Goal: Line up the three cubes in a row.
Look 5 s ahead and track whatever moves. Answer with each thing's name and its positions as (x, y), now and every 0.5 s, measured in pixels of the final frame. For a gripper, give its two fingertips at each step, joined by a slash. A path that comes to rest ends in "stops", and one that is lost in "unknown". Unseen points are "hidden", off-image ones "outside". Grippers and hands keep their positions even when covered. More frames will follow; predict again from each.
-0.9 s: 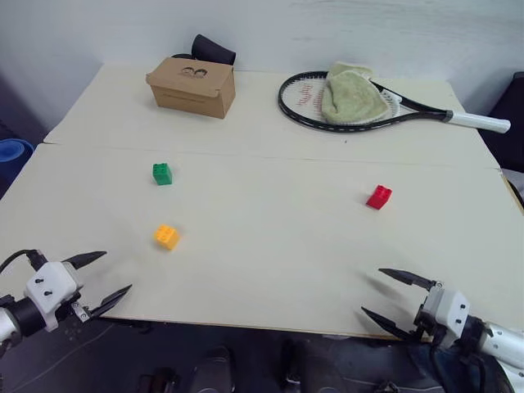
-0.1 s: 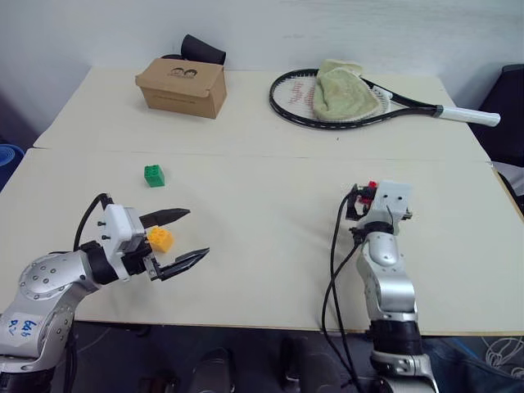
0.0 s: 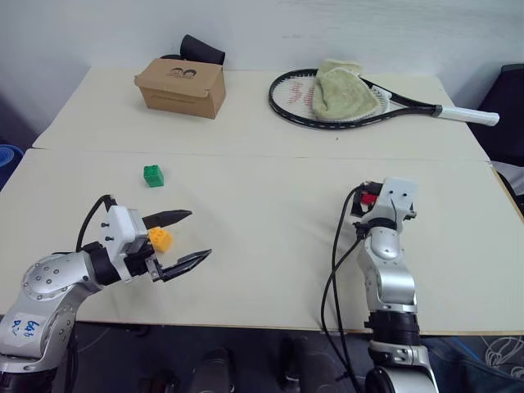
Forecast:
red cube: (369, 194) (351, 177) (314, 218) (300, 242) (300, 241) (304, 241) stops
green cube: (154, 176) (152, 177) (159, 175) (157, 175) (155, 176) (162, 173) (166, 171) hidden hidden hidden (253, 238)
yellow cube: (160, 239) (159, 240) (164, 238) (161, 238) (160, 239) (165, 236) (169, 234) (167, 235) (166, 236) (167, 237) hidden
left gripper: (193, 213)/(212, 250) (196, 217)/(216, 255) (195, 230)/(214, 269) (176, 240)/(195, 278) (101, 241)/(133, 264) (68, 200)/(108, 200) (114, 165)/(152, 160) (145, 167)/(177, 166) (185, 189)/(207, 195) (231, 214)/(241, 226) (266, 233)/(267, 250)
right gripper: (382, 192)/(361, 190) (360, 174)/(341, 174) (308, 208)/(302, 226) (294, 227)/(294, 249) (312, 197)/(308, 237) (327, 192)/(315, 232) (321, 182)/(306, 222) (320, 181)/(304, 220) (333, 198)/(319, 238) (349, 217)/(338, 260) (360, 233)/(352, 278)

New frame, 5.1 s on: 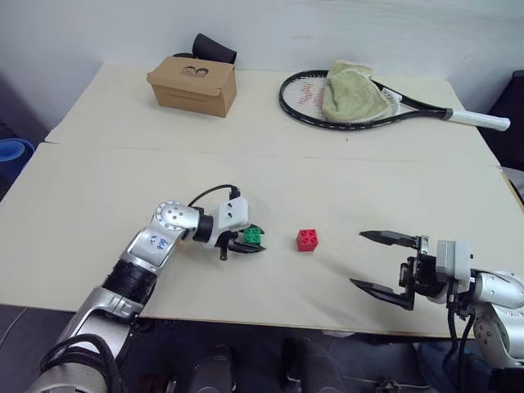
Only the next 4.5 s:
green cube: (252, 237) (263, 238) stops
yellow cube: hidden hidden (183, 229) (181, 230) (179, 231) (182, 231) (187, 231) (193, 233) (213, 246) (216, 233)
left gripper: (264, 233)/(266, 249) (277, 234)/(277, 250) (262, 200)/(260, 237) (207, 208)/(211, 245) (165, 217)/(171, 254) (171, 212)/(175, 243) (181, 216)/(183, 240) (191, 222)/(192, 240) (212, 235)/(210, 253) (215, 221)/(214, 244)
right gripper: (359, 233)/(350, 279) (354, 233)/(344, 279) (350, 237)/(341, 282) (341, 231)/(335, 276) (332, 221)/(327, 268) (337, 221)/(330, 266) (346, 225)/(337, 271) (351, 228)/(341, 275) (350, 230)/(341, 275) (351, 237)/(342, 282)

